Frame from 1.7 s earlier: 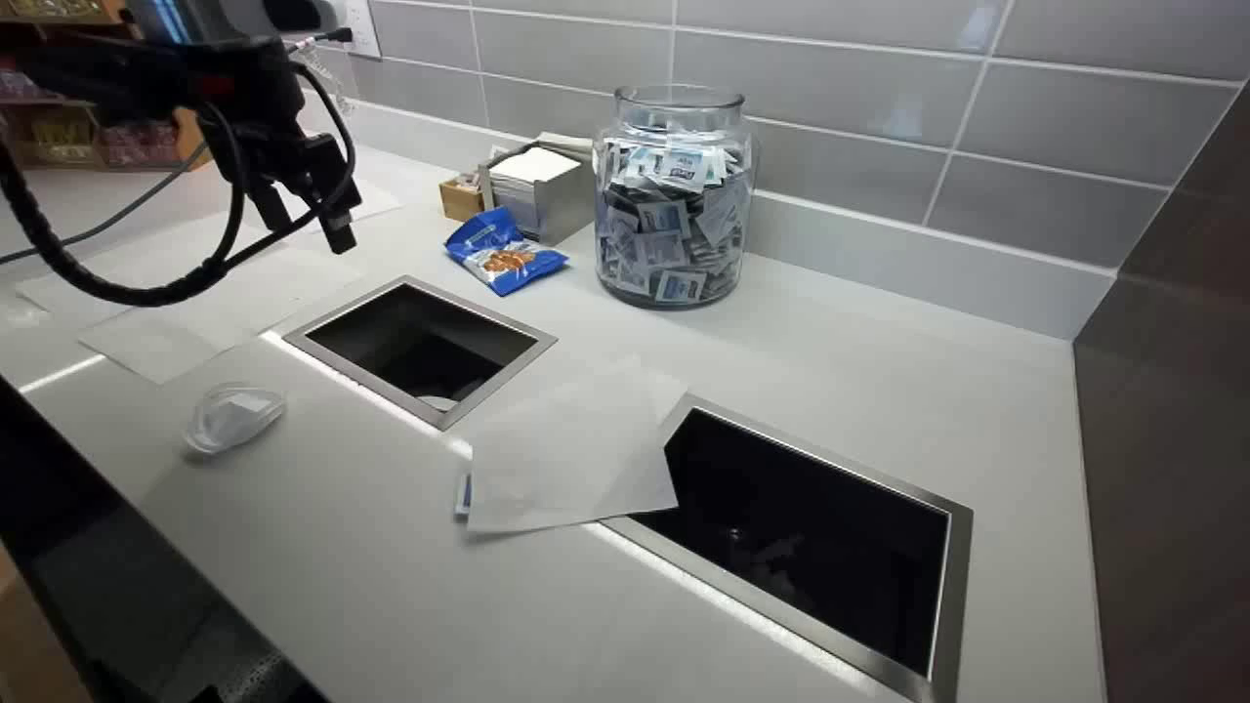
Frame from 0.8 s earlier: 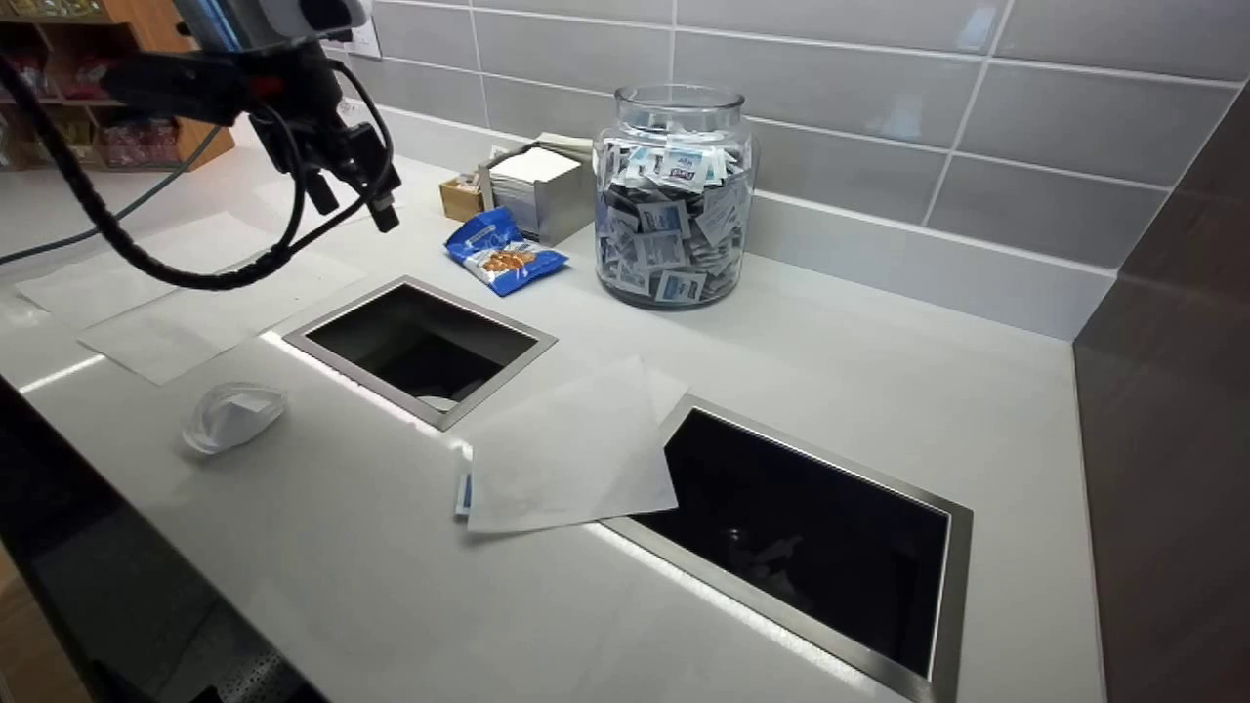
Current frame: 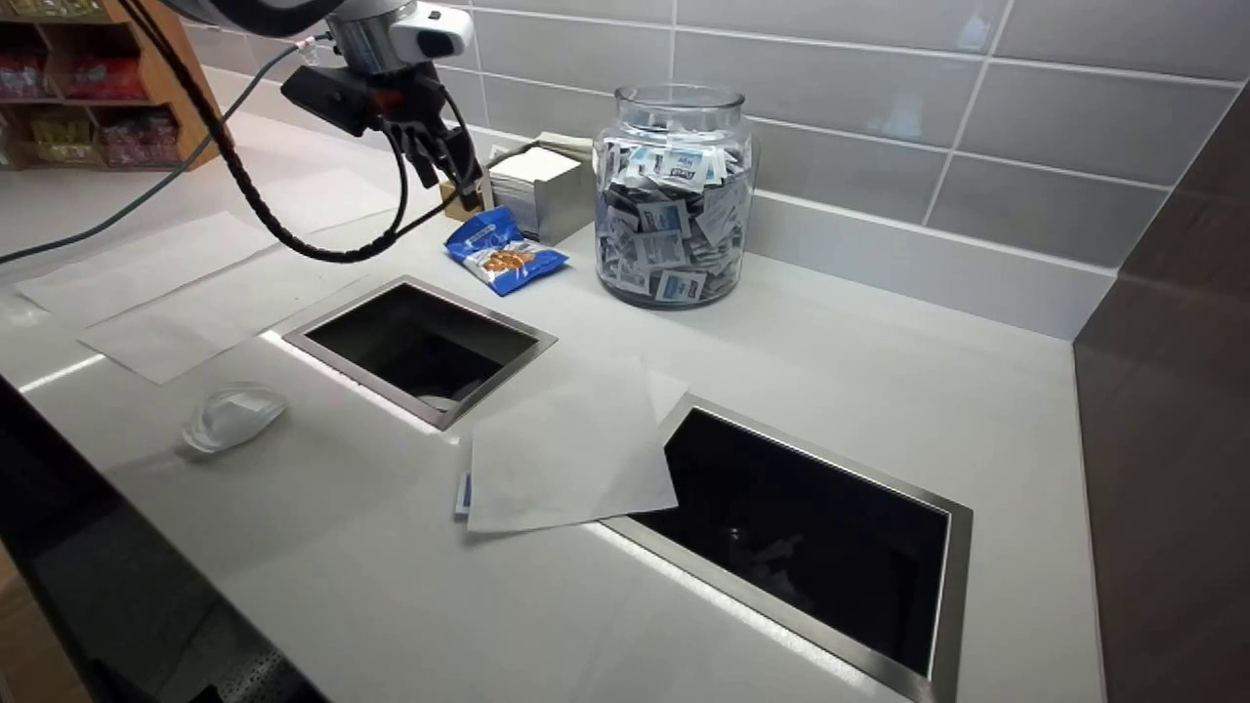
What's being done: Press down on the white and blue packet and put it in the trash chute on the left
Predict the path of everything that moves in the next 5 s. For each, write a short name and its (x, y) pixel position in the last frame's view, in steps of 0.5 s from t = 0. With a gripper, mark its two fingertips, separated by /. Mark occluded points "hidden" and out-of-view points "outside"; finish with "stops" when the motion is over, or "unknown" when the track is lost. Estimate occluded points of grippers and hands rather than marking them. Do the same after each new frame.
gripper: (473, 208)/(433, 188) (491, 237)/(459, 216) (492, 260)/(478, 252) (490, 269)/(489, 269) (491, 260)/(491, 259) (478, 194)/(477, 194) (477, 219)/(477, 219) (488, 246)/(488, 246) (494, 257)/(493, 257) (506, 221)/(506, 221) (522, 207)/(521, 207)

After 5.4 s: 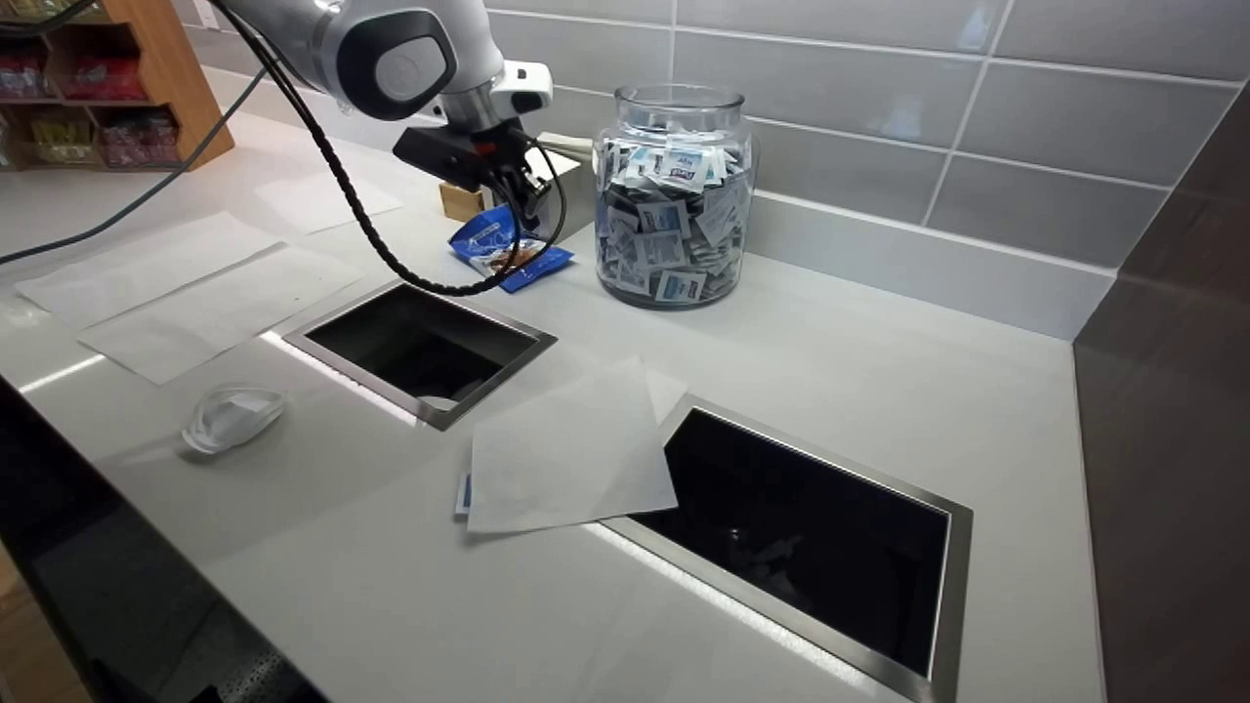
gripper: (533, 228)/(533, 228) (530, 252)/(530, 252) (536, 260)/(536, 260) (535, 241)/(518, 234) (518, 250)/(477, 234) (525, 257)/(479, 241) (530, 260)/(485, 245) (529, 266)/(491, 252) (519, 262)/(506, 258) stops

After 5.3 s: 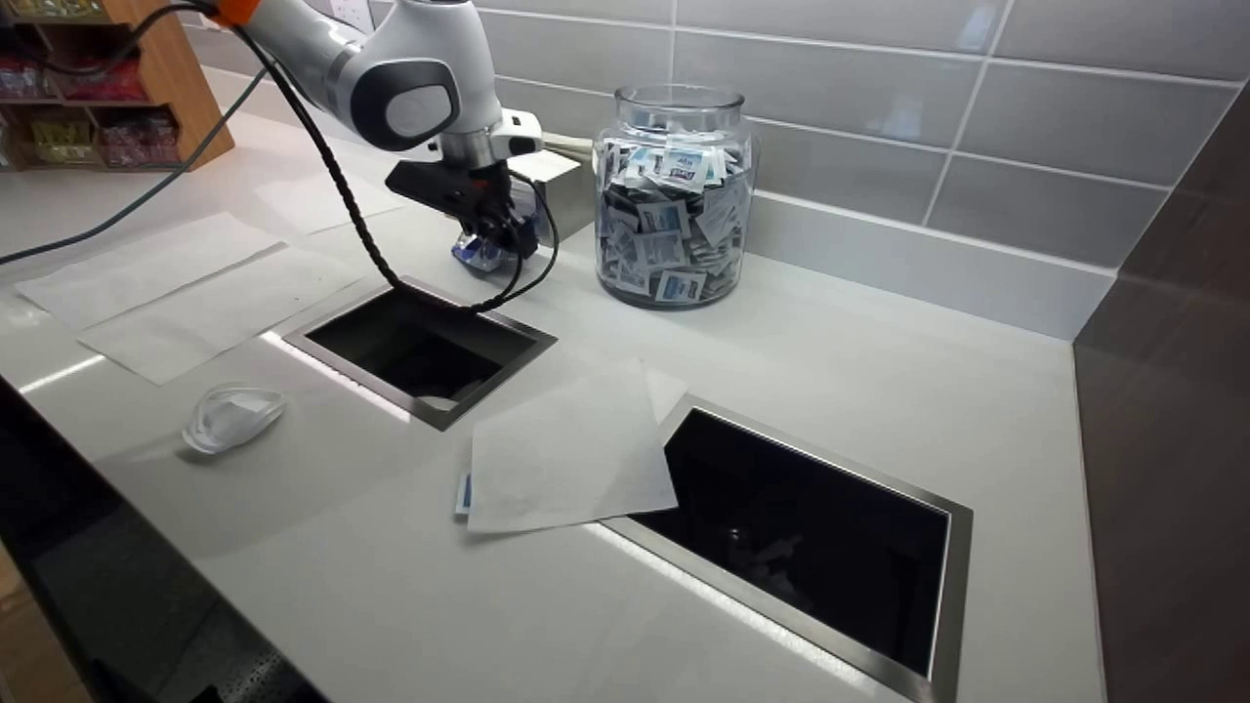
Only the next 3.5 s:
blue and white snack packet: (494, 242) (456, 243) (424, 252) (409, 265) (404, 268) hidden hidden hidden
gripper: (503, 259)/(503, 259) (472, 254)/(472, 254) (425, 271)/(425, 271) (409, 288)/(409, 288) (408, 289)/(402, 284) (421, 296)/(385, 271) (425, 294)/(376, 259) (425, 293)/(376, 259)

